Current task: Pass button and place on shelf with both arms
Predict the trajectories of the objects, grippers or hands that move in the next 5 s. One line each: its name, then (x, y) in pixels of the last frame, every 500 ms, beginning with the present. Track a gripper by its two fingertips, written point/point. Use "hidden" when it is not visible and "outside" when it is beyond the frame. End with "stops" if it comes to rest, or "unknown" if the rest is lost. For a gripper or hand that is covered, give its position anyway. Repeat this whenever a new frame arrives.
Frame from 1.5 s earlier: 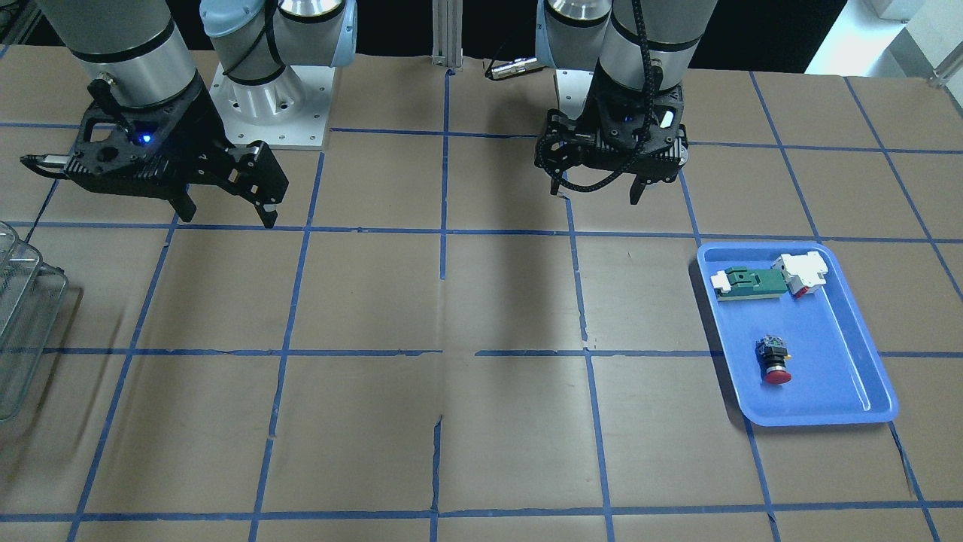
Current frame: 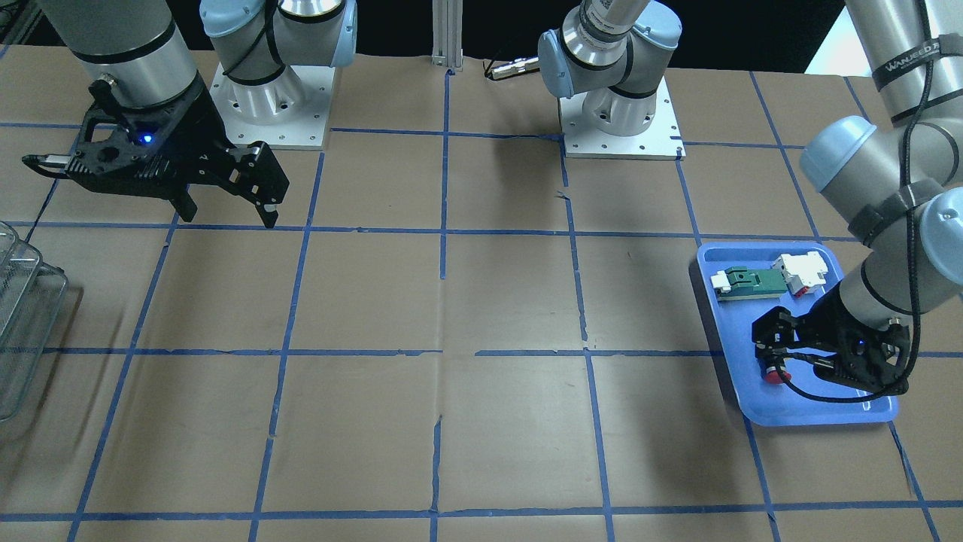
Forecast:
red push button: (773, 360) (773, 360) (773, 360) (774, 360) (779, 361) (737, 355) (657, 343) (552, 314) (465, 278) (410, 246) (367, 219)
robot's left gripper: (820, 368)/(757, 352) (811, 366)/(757, 348) (789, 352)/(740, 337) (779, 351)/(747, 341) (786, 352)/(764, 343) (773, 355)/(754, 337) (700, 357)/(690, 333) (567, 329)/(568, 304) (462, 292)/(468, 268) (402, 259)/(410, 236) (377, 241)/(387, 218)
robot's right gripper: (272, 221)/(198, 216) (272, 221)/(198, 216) (272, 223)/(198, 218) (272, 222)/(198, 217) (272, 221)/(196, 217) (267, 226)/(190, 223) (285, 204)/(208, 211) (278, 192)/(196, 217) (267, 179)/(200, 228) (286, 164)/(248, 225) (306, 161)/(280, 222)

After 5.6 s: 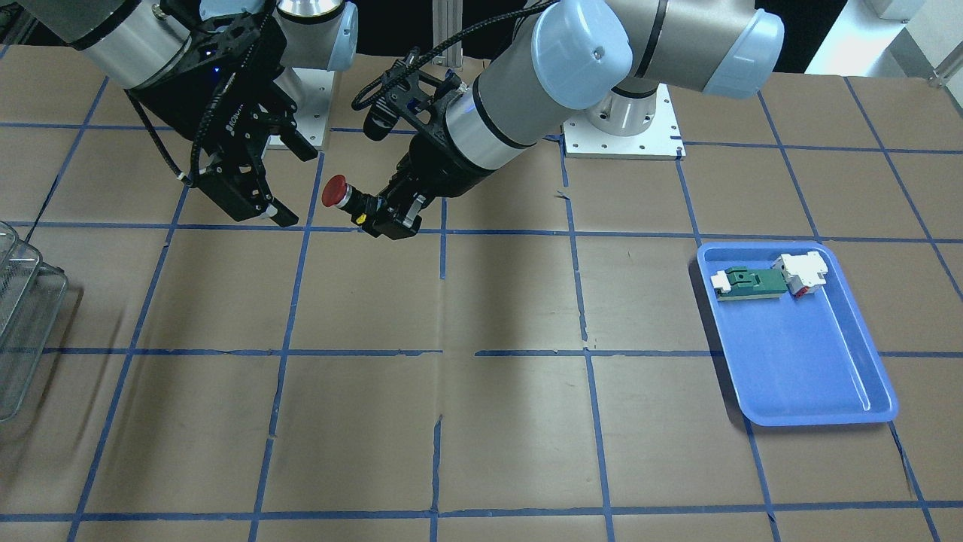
red push button: (354, 202) (349, 193) (345, 186) (343, 182) (340, 180) (326, 184) (254, 197) (108, 221) (16, 236) hidden hidden
robot's left gripper: (367, 224)/(376, 200) (364, 217)/(373, 194) (362, 213)/(371, 190) (359, 210)/(368, 187) (357, 209)/(366, 186) (365, 227)/(384, 173) (439, 258)/(428, 197) (541, 264)/(490, 217) (592, 234)/(523, 209) (611, 227)/(538, 218) (613, 216)/(541, 212)
robot's right gripper: (319, 157)/(304, 216) (328, 150)/(316, 208) (340, 145)/(327, 204) (343, 149)/(331, 201) (344, 166)/(339, 191) (340, 168)/(335, 191) (286, 184)/(277, 208) (128, 209)/(107, 232) outside outside outside

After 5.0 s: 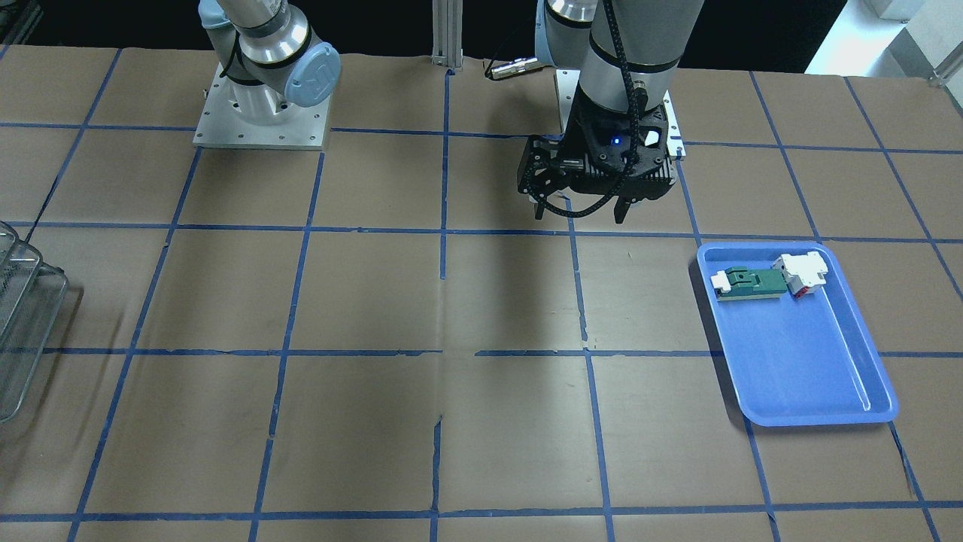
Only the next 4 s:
robot's left gripper: (613, 216)/(541, 212) (620, 201)/(546, 198) (621, 198)/(547, 194) (621, 195)/(547, 191) (632, 197)/(558, 192) (647, 201)/(572, 195) stops
robot's right gripper: outside outside outside outside outside (55, 231)/outside (237, 203)/(154, 209) (271, 174)/(194, 170) (270, 169)/(193, 162)

